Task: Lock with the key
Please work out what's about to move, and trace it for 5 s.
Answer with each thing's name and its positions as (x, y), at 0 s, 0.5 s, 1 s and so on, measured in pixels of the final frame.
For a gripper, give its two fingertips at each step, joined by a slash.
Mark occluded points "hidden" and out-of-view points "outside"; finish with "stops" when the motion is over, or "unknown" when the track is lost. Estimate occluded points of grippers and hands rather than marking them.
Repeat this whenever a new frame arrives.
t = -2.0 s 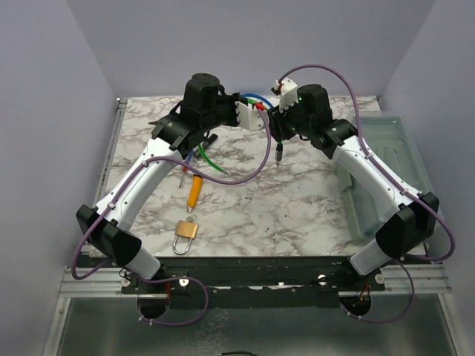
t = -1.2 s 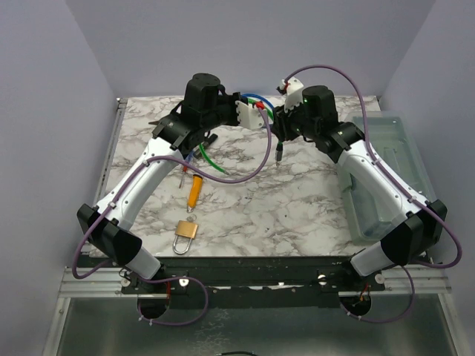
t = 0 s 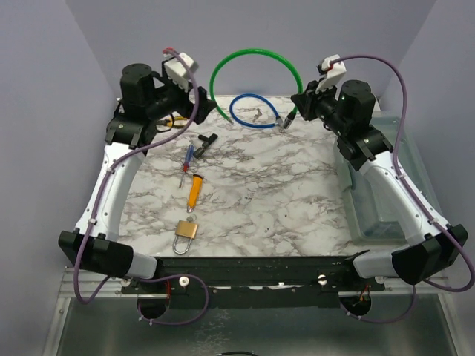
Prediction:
green cable lock: (256, 89) (252, 88) (247, 89) (242, 89) (242, 89) (241, 87) (239, 87) (246, 93) (252, 100) (259, 100) (262, 95)
small silver keys: (282, 132) (274, 131) (267, 130) (260, 130) (260, 130) (258, 130) (257, 131) (259, 133) (261, 136) (260, 142) (258, 144)
robot's left gripper: (195, 85)/(217, 103) (190, 122)/(205, 130) (195, 116)/(208, 125) (201, 125)/(212, 133) (202, 132)/(213, 143) (206, 124)/(215, 132) (212, 123)/(212, 123) (236, 139)/(237, 141) (232, 170)/(233, 171) (229, 139)/(230, 140) (248, 110)/(250, 111)
robot's right gripper: (293, 96)/(295, 95) (290, 84)/(292, 84) (280, 88)/(282, 87) (279, 87)/(280, 86) (278, 87)/(280, 86) (278, 86)/(280, 85) (277, 87)/(278, 86) (277, 87)/(279, 87) (276, 92)/(278, 91) (279, 104)/(280, 104) (276, 107)/(277, 106)

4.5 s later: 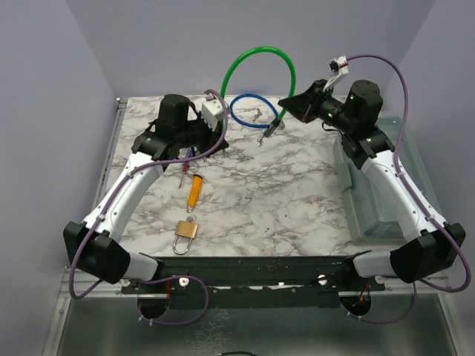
green cable lock: (258, 100) (262, 95) (266, 90) (268, 88) (269, 91) (270, 93) (267, 93) (265, 86) (271, 80) stops
small silver keys: (260, 142) (258, 144) (255, 146) (253, 149) (251, 151) (252, 154) (256, 155) (254, 147) (256, 143) stops
robot's left gripper: (227, 143)/(229, 145) (246, 109)/(247, 110) (254, 116)/(256, 117) (254, 118)/(255, 119) (254, 121)/(256, 122) (259, 127)/(261, 128) (260, 130)/(261, 132) (256, 120)/(260, 124) (251, 113)/(262, 125) (243, 134)/(250, 145) (248, 124)/(256, 140)
robot's right gripper: (280, 101)/(281, 101) (276, 107)/(277, 107) (276, 107)/(277, 106) (276, 108)/(276, 107) (275, 110)/(276, 110) (273, 112)/(273, 113) (272, 111)/(272, 112) (277, 101)/(277, 102) (280, 97)/(280, 97) stops

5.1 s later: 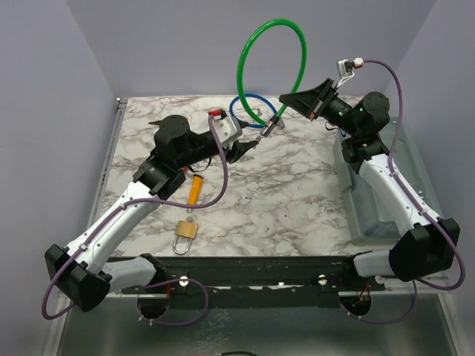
green cable lock: (272, 78) (272, 78) (271, 78) (271, 78) (273, 79) (272, 81) (271, 83) (276, 77) (284, 67) (279, 75) (260, 99)
small silver keys: (257, 142) (257, 142) (258, 142) (259, 142) (262, 145) (264, 148) (265, 150) (269, 157) (274, 167) (251, 168) (223, 153)
robot's left gripper: (250, 125)/(258, 142) (259, 133)/(266, 146) (260, 135)/(263, 139) (262, 138)/(263, 138) (266, 141)/(267, 141) (269, 145)/(269, 145) (268, 147)/(268, 147) (277, 149)/(277, 149) (276, 161)/(276, 161) (265, 186)/(266, 186) (224, 150)/(224, 150)
robot's right gripper: (281, 96)/(282, 96) (281, 96)/(282, 96) (281, 96)/(282, 96) (282, 95)/(282, 95) (284, 95)/(285, 95) (285, 97)/(285, 97) (285, 98)/(284, 98) (289, 95)/(289, 96) (294, 88)/(293, 88) (302, 75)/(302, 75) (280, 109)/(281, 110)

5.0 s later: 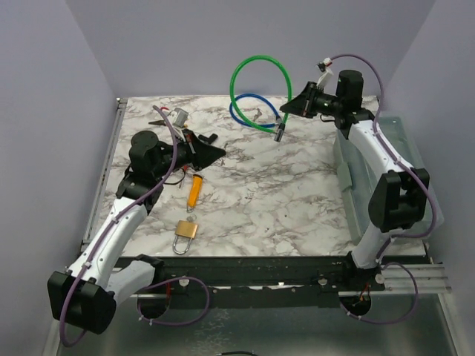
green cable lock: (260, 99) (259, 115) (257, 130) (256, 144) (254, 148) stops
small silver keys: (223, 153) (220, 153) (217, 153) (214, 152) (212, 145) (225, 141) (243, 146) (254, 149) (250, 149) stops
robot's left gripper: (225, 150)/(225, 150) (216, 146)/(216, 146) (216, 148)/(216, 148) (215, 150)/(215, 150) (213, 145)/(213, 145) (217, 123)/(218, 123) (248, 133)/(248, 133) (253, 142)/(253, 142) (244, 141)/(251, 145) (195, 145)/(212, 153) (175, 193)/(194, 206)
robot's right gripper: (281, 109)/(282, 109) (275, 127)/(276, 126) (276, 143)/(277, 143) (269, 140)/(272, 137) (265, 132)/(274, 126) (269, 112)/(284, 100) (282, 146)/(298, 132) (283, 148)/(299, 134) (282, 146)/(297, 133) (282, 151)/(297, 137) (282, 152)/(297, 138)

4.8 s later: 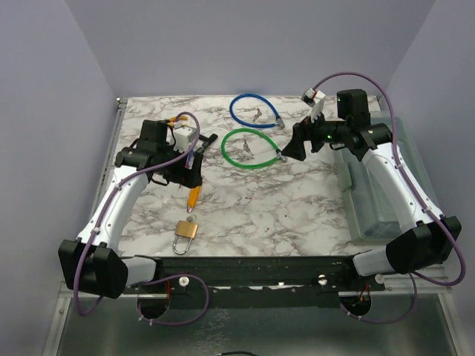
brass padlock: (186, 237) (186, 237) (186, 237) (187, 240) (214, 232) (248, 217) (262, 215) (267, 215) (267, 212) (264, 208) (260, 202)
robot's left gripper: (180, 174)/(202, 183) (173, 212)/(185, 233) (182, 218)/(183, 243) (188, 225)/(186, 243) (210, 225)/(209, 238) (253, 198)/(257, 209) (261, 208)/(263, 218) (266, 207)/(266, 217) (268, 206)/(268, 215) (263, 203)/(262, 212) (238, 173)/(240, 190)
robot's right gripper: (282, 152)/(297, 138) (282, 152)/(296, 138) (280, 153)/(294, 140) (280, 153)/(294, 140) (280, 153)/(294, 140) (288, 162)/(303, 151) (293, 194)/(296, 166) (277, 219)/(268, 190) (271, 216)/(265, 197) (267, 206)/(266, 204) (271, 206)/(270, 203)

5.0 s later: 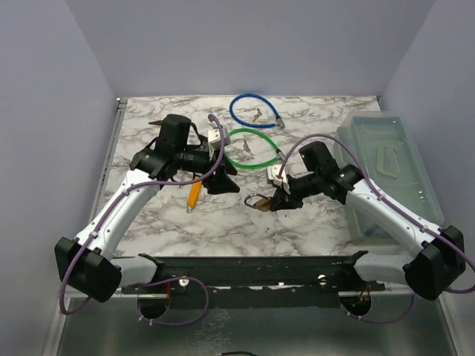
brass padlock: (260, 202) (262, 199) (262, 195) (260, 189) (263, 172) (265, 165) (264, 161) (263, 158) (262, 160) (260, 165) (260, 172)
robot's left gripper: (238, 173)/(240, 189) (250, 192)/(251, 210) (257, 196)/(258, 197) (253, 188)/(253, 189) (256, 167)/(256, 168) (258, 168)/(258, 169) (259, 163)/(259, 163) (257, 160)/(257, 161) (257, 160)/(257, 160) (245, 159)/(247, 165) (240, 169)/(243, 182)
robot's right gripper: (271, 206)/(270, 203) (270, 201)/(270, 199) (270, 201)/(270, 198) (274, 186)/(279, 169) (272, 185)/(278, 158) (267, 182)/(267, 157) (264, 175)/(264, 157) (263, 172)/(263, 159) (261, 165)/(261, 160) (262, 171)/(262, 168) (263, 178)/(263, 175)

